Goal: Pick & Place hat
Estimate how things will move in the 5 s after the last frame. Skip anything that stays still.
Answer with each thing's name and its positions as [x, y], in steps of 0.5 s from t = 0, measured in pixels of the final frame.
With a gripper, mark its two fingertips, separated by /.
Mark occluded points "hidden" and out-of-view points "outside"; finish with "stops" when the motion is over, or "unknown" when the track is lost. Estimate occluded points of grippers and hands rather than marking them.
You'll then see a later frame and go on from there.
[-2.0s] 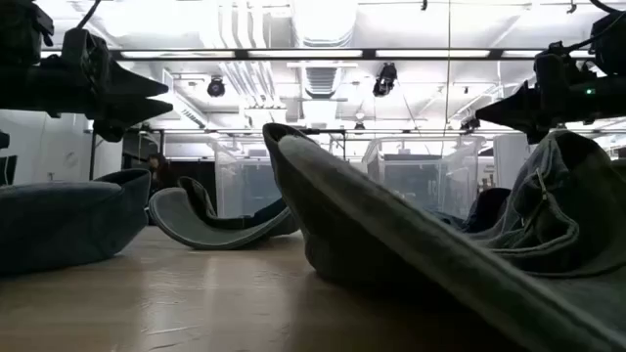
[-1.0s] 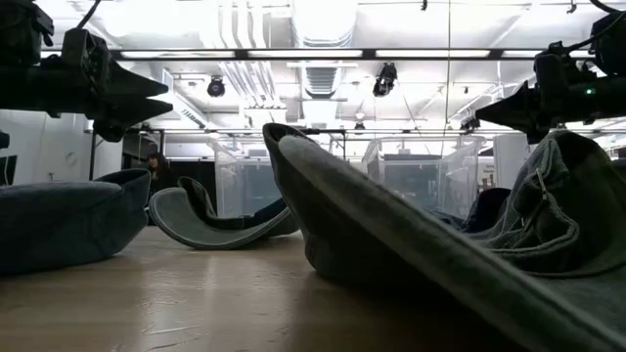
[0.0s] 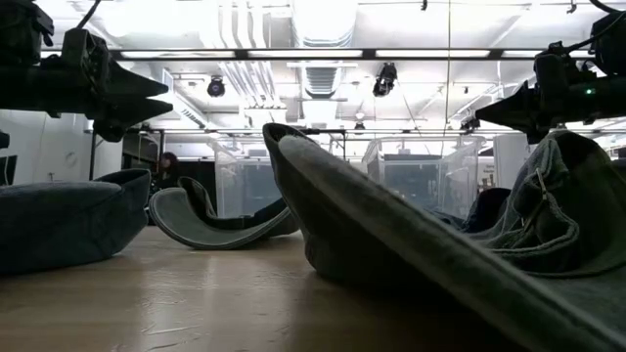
robot's right gripper: [475, 114]/[475, 114] [475, 114]/[475, 114] [476, 96]/[476, 96] [528, 36]/[528, 36] [550, 45]/[550, 45] [560, 50]/[560, 50] [535, 46]/[535, 46] [581, 79]/[581, 79] [566, 117]/[566, 117] [556, 146]/[561, 151] [531, 158]/[557, 174]

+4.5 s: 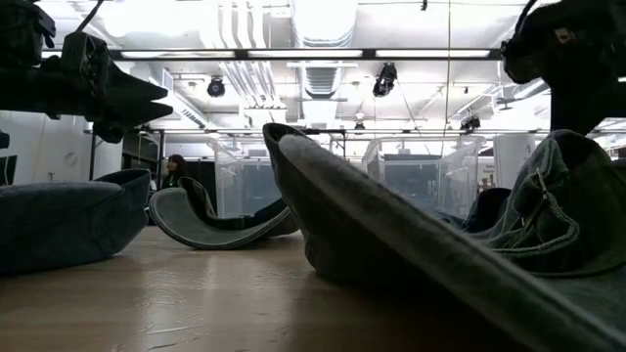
dark blue baseball cap: [469, 221] [469, 221] [469, 221] [470, 221] [471, 221] [458, 208] [403, 94] [394, 55] [372, 27] [335, 13] [323, 6]
robot's left gripper: [168, 121]/[165, 108] [168, 120]/[165, 108] [168, 121]/[165, 107] [168, 120]/[165, 107] [168, 120]/[165, 107] [168, 122]/[166, 105] [168, 122]/[166, 103] [171, 101]/[168, 75] [185, 65]/[185, 40] [231, 43]/[235, 22] [261, 34]/[266, 13]
robot's right gripper: [556, 146]/[561, 151] [531, 158]/[557, 174] [516, 183]/[547, 202] [518, 209]/[542, 223] [513, 216]/[521, 223] [500, 194]/[500, 194] [466, 88]/[466, 89] [439, 26]/[439, 27] [413, 20]/[413, 20] outside outside

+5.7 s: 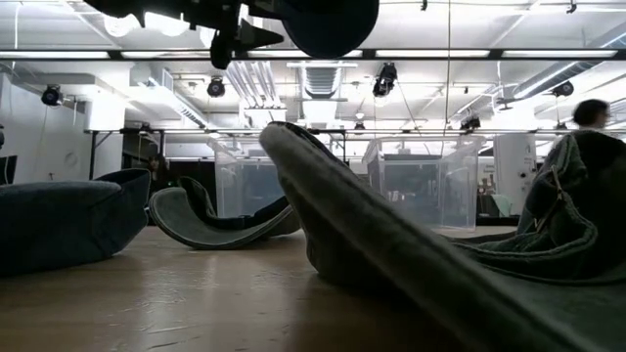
dark blue baseball cap: [322, 5] [320, 3] [312, 1] [311, 2] hidden hidden hidden hidden hidden [266, 9] [258, 12]
robot's left gripper: [281, 36]/[289, 17] [286, 39]/[295, 21] [288, 33]/[295, 19] [293, 24]/[293, 24] [277, 24]/[277, 24] outside outside outside outside [264, 28]/[264, 28] [260, 11]/[260, 11]
robot's right gripper: outside outside outside outside outside [389, 10]/[399, 10] [398, 26]/[406, 23] [417, 56]/[425, 52] [425, 35]/[432, 39] [431, 26]/[436, 30] [425, 36]/[430, 39]

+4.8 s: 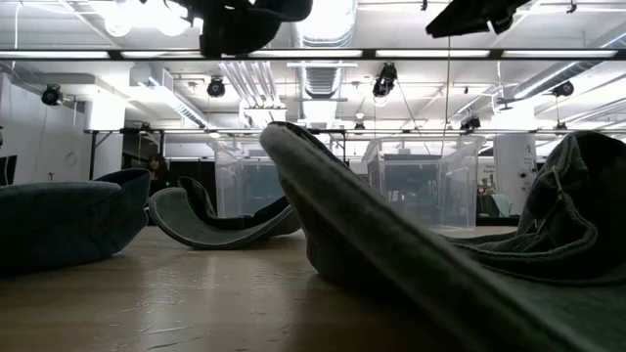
dark blue baseball cap: [255, 13] [261, 12] [281, 84] [279, 98] [275, 126] [271, 148] [271, 162] [274, 167] [274, 167] [274, 168] [273, 174]
robot's left gripper: [261, 17]/[261, 17] [265, 18]/[265, 18] [271, 80]/[271, 80] [260, 87]/[260, 87] [245, 104]/[245, 104] [249, 130]/[249, 130] [241, 147]/[243, 146] [247, 145]/[250, 144] [247, 145]/[249, 144] [247, 145]/[250, 143] [251, 144]/[257, 141]
robot's right gripper: [428, 31]/[432, 35] [425, 37]/[429, 39] [427, 39]/[428, 36] [429, 35]/[431, 33] [438, 26]/[440, 25] stops

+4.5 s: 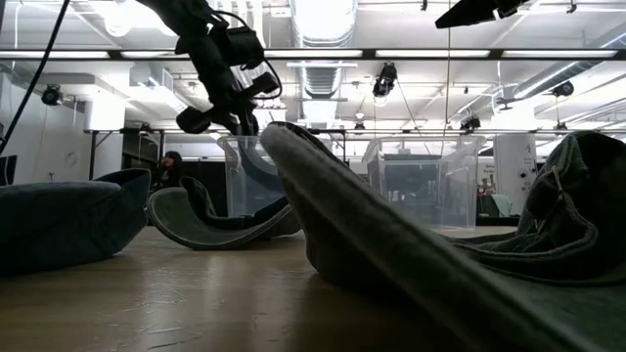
dark blue baseball cap: [274, 168] [273, 174] [272, 180] stops
robot's left gripper: [247, 145]/[250, 143] [251, 144]/[257, 141] [242, 142]/[256, 134] [253, 73]/[267, 59] [159, 65]/[183, 56] [51, 109]/[67, 100] outside outside outside outside outside

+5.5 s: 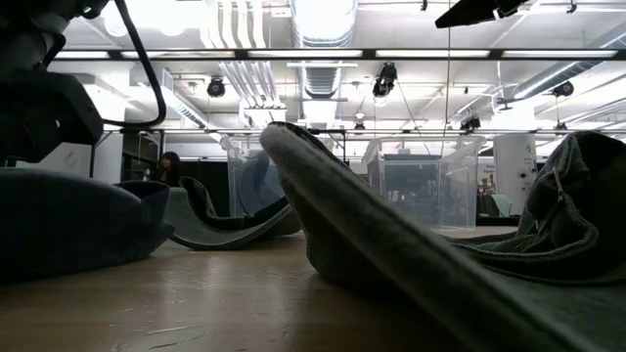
blue denim baseball cap: [70, 222] [80, 214] [154, 142] [228, 69] [287, 51] [304, 49] [303, 23] hidden hidden hidden [291, 5]
robot's left gripper: outside outside outside [143, 11]/[144, 11] [241, 30]/[242, 30] [258, 30]/[258, 30] [262, 9]/[262, 9] outside outside outside outside
robot's right gripper: [438, 24]/[440, 25] [438, 24]/[440, 24] [438, 24]/[440, 24] [438, 24]/[440, 24] [438, 24]/[440, 24] [438, 24]/[440, 24] [436, 19]/[433, 23] [431, 19]/[425, 28] [436, 24]/[428, 34] stops

